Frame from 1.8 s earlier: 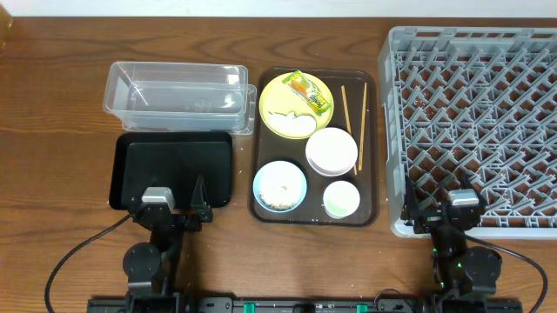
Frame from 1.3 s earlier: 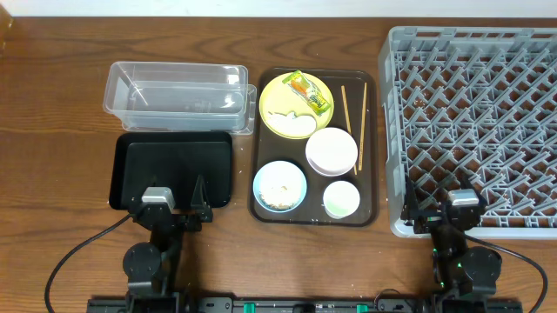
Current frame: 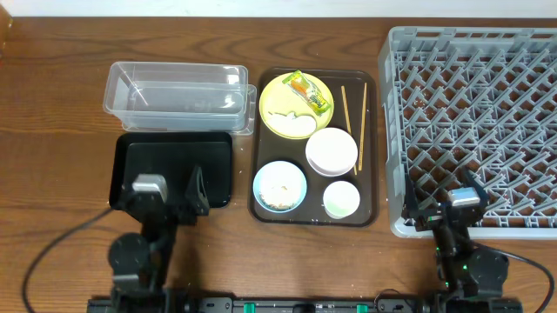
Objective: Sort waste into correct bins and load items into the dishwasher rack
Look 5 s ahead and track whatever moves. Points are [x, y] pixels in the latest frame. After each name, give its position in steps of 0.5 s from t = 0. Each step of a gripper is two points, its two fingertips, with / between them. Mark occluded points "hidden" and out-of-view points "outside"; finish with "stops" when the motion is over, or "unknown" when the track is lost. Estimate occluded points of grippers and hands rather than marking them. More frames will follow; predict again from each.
crumpled white napkin: [292, 123] [292, 123] [292, 123] hidden [294, 123] [281, 95] [234, 83] [186, 100] stops
robot's left gripper: [150, 165]/[197, 166] [196, 94]/[242, 110] [260, 88]/[298, 106] [287, 101]/[317, 123] [282, 110]/[306, 128] [292, 116]/[295, 118] [212, 66]/[219, 68] [184, 82]/[212, 91] [271, 76]/[300, 85] [267, 86]/[296, 84] [287, 85]/[315, 82]
robot's right gripper: [409, 175]/[460, 167] [414, 137]/[467, 125] [407, 122]/[456, 110] [399, 132]/[444, 120] [399, 133]/[443, 121] [400, 133]/[443, 121] [400, 133]/[443, 121] [400, 133]/[443, 121] [399, 134]/[442, 122] [399, 139]/[441, 127] [399, 139]/[441, 127]

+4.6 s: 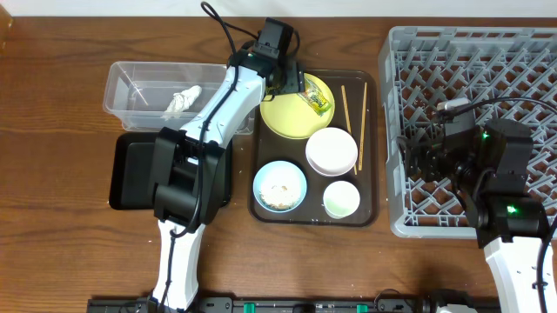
green-yellow snack wrapper: [307, 93] [307, 93] [307, 93] [302, 101] [227, 54] [189, 106] stops
robot's left gripper: [270, 82]/[298, 80] [290, 92]/[317, 90] [300, 97]/[310, 96] [296, 97]/[297, 96] [192, 56]/[193, 56] [170, 97]/[186, 73] [196, 96]/[228, 88] [257, 162]/[286, 165] [278, 179]/[302, 192] [294, 178]/[313, 197] [300, 173]/[320, 182]

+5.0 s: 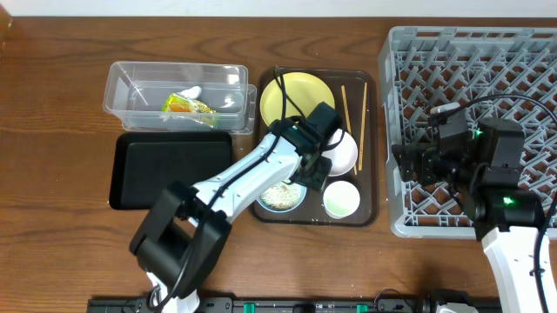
light blue bowl: [279, 186] [273, 180] [268, 175] [252, 167] [208, 155] [185, 146] [174, 137] [175, 137] [173, 142] [166, 149] [195, 148]
rice and food scraps: [279, 190] [273, 185] [268, 179] [252, 171] [203, 162] [173, 168] [165, 176] stops
robot's left gripper: [300, 173]/[320, 182] [300, 182]/[308, 183] [301, 183]/[302, 184] [275, 163]/[276, 163] [212, 146]/[212, 145] [175, 135]/[175, 135] [162, 125]/[162, 125] [161, 126]/[161, 125] [161, 128]/[161, 128] [157, 136]/[157, 135] [179, 133]/[179, 133]

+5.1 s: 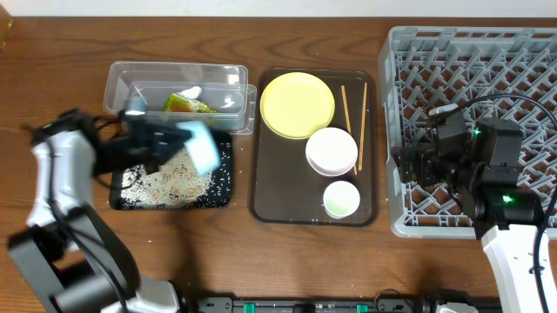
light blue bowl: [199, 148] [258, 173] [281, 180] stops
pale green-white cup: [341, 199] [341, 199] [341, 199] [341, 199] [341, 199] [334, 177] [324, 147] [315, 121] [317, 118] [322, 129] [356, 209]
robot's left gripper: [193, 136]/[193, 136] [279, 174]/[280, 174] [296, 186]/[314, 192] [298, 171]/[320, 181] [313, 189]/[333, 206] [326, 194]/[327, 195] [307, 135]/[307, 135] [298, 121]/[299, 121] [300, 117]/[301, 117] [299, 117]/[302, 116] [274, 100]/[279, 98]
robot's right gripper: [393, 150]/[434, 139] [393, 149]/[433, 139] [392, 150]/[433, 139] [392, 150]/[433, 139] [392, 150]/[433, 139] [392, 150]/[433, 139] [377, 126]/[409, 115] [349, 117]/[357, 88] [325, 135]/[325, 106] [325, 131]/[325, 108] [371, 104]/[374, 90]

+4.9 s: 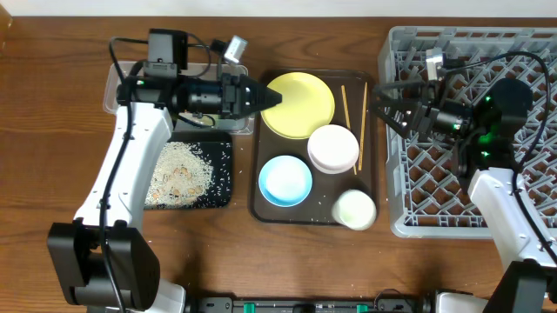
light blue bowl: [285, 181] [285, 181] [285, 181] [285, 181] [285, 181] [285, 181] [285, 181] [296, 184] stops
pale green-white cup: [354, 210] [360, 204] [358, 198] [362, 200] [362, 200] [362, 200] [364, 193] [370, 189] hidden [355, 177] [334, 154]
pale pink bowl: [333, 149] [334, 150] [334, 150] [334, 150] [334, 150] [334, 150] [334, 150] [343, 150] stops
robot's left gripper: [276, 101]/[281, 99] [304, 125]/[316, 127] [313, 163]/[333, 173] [311, 178]/[336, 182] [336, 204]/[354, 226] [352, 193]/[360, 219] [358, 189]/[363, 203] [361, 190]/[363, 196] [358, 187]/[358, 188] [347, 179]/[348, 180] [311, 150]/[312, 150]
robot's right gripper: [370, 104]/[373, 90] [371, 104]/[378, 96] [400, 106]/[429, 109] [433, 111]/[470, 120] [429, 120]/[467, 128] [429, 121]/[467, 129] [428, 124]/[467, 132] [428, 124]/[466, 132] [428, 124]/[466, 132] [428, 122]/[466, 129] [402, 113]/[433, 106]

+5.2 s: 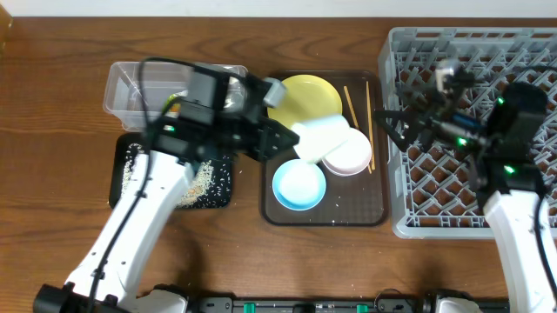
pale green-white cup: [319, 138] [300, 124] [301, 129] [307, 135] [313, 140] [311, 143] [310, 143] [326, 132] [366, 104] [390, 100] [403, 113]
robot's left gripper: [297, 138]/[298, 139] [278, 128]/[278, 128] [281, 138]/[281, 138] [293, 148]/[293, 148] [294, 153]/[294, 153] [294, 154]/[294, 154] [294, 152]/[295, 152] [278, 139]/[279, 139] [248, 126]/[255, 126] [221, 124]/[232, 123] [207, 123]/[220, 122]
robot's right gripper: [373, 112]/[393, 89] [343, 129]/[342, 92] [338, 144]/[329, 100] [323, 159]/[310, 111] [323, 158]/[311, 111] [312, 160]/[301, 127] [311, 159]/[301, 128] [331, 140]/[324, 111] [378, 101]/[379, 85] [382, 92]/[392, 95] [427, 114]/[451, 123]

